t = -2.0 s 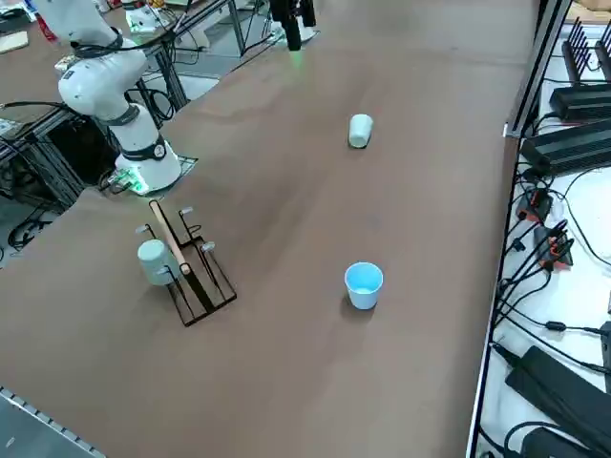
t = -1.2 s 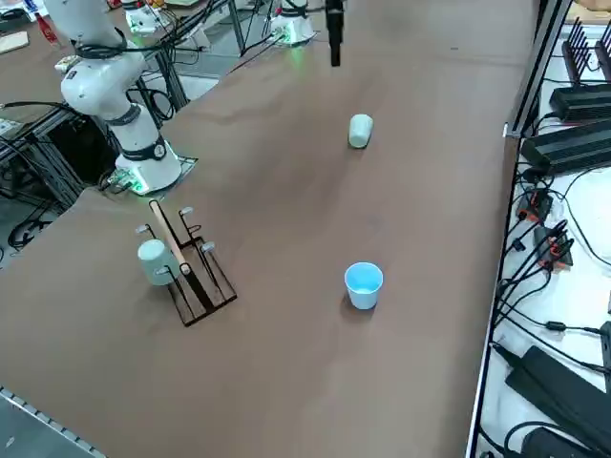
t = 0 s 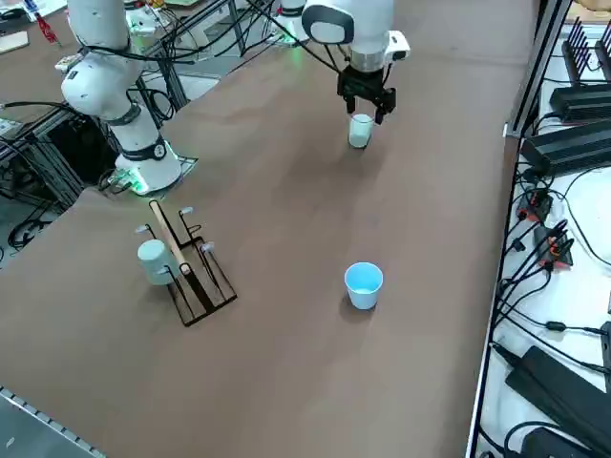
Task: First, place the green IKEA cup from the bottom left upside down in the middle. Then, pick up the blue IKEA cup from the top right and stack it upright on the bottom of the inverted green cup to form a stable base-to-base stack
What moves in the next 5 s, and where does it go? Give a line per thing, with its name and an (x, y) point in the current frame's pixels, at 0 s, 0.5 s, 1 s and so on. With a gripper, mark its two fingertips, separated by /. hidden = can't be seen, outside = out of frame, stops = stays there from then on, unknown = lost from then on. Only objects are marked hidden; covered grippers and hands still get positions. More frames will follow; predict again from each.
pale green cup: (360, 131) (360, 131) (360, 131) (361, 131) (362, 131) (362, 132) (361, 133) (357, 140) (353, 146) (343, 159) (325, 178)
gripper: (379, 121)/(351, 111) (381, 128)/(352, 122) (381, 137)/(352, 132) (379, 133)/(351, 129) (379, 135)/(351, 132) (375, 139)/(348, 136) (373, 140)/(348, 138) (374, 140)/(349, 138) (374, 147)/(347, 143) (348, 176)/(319, 166) (327, 193)/(300, 179)

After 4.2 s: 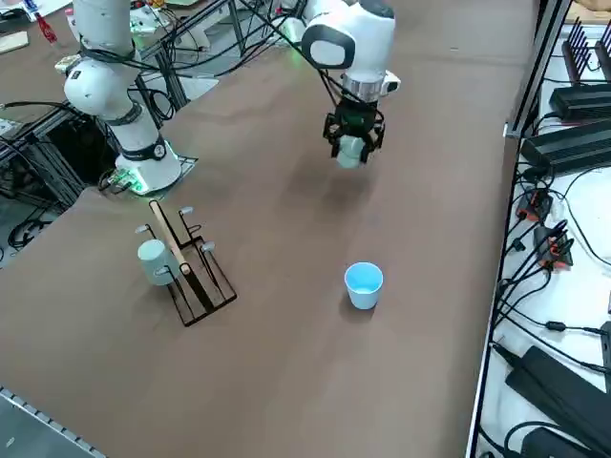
pale green cup: (351, 150) (334, 168) (317, 187) (311, 195) (310, 199) (308, 203) (309, 207) (309, 210) stops
gripper: (363, 163)/(334, 157) (338, 184)/(309, 171) (320, 200)/(295, 184) (313, 193)/(291, 179) (313, 200)/(290, 187) (314, 207)/(292, 195) (316, 211)/(291, 198) (317, 211)/(292, 199) (316, 189)/(293, 178) (319, 160)/(300, 149) (323, 163)/(313, 143)

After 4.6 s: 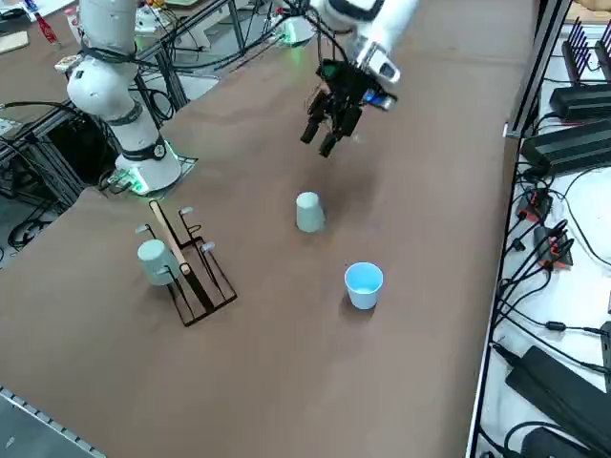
blue cup: (364, 285) (364, 285) (364, 285) (364, 285) (364, 285) (364, 285) (359, 264) (353, 235) (341, 212) (324, 194) (307, 177)
gripper: (322, 155)/(304, 143) (325, 170)/(319, 147) (349, 217)/(346, 188) (365, 264)/(360, 234) (358, 280)/(354, 250) (356, 279)/(354, 260) (357, 271)/(357, 269) (353, 240)/(353, 239) (335, 172)/(335, 172) (322, 137)/(323, 136) (308, 157)/(309, 157)

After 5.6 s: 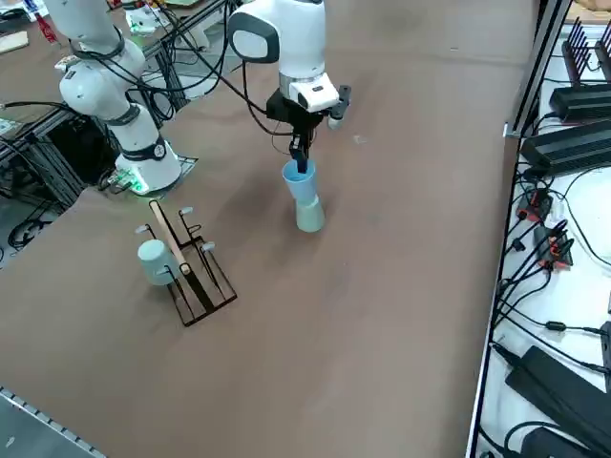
gripper: (303, 169)/(303, 168) (305, 171)/(306, 170) (306, 173)/(306, 172) (306, 173)/(306, 173) (305, 174)/(306, 173) (305, 175)/(306, 173) (302, 182)/(308, 166) (302, 182)/(309, 165) (305, 179)/(312, 161) (307, 163)/(316, 141) (310, 130)/(320, 108)

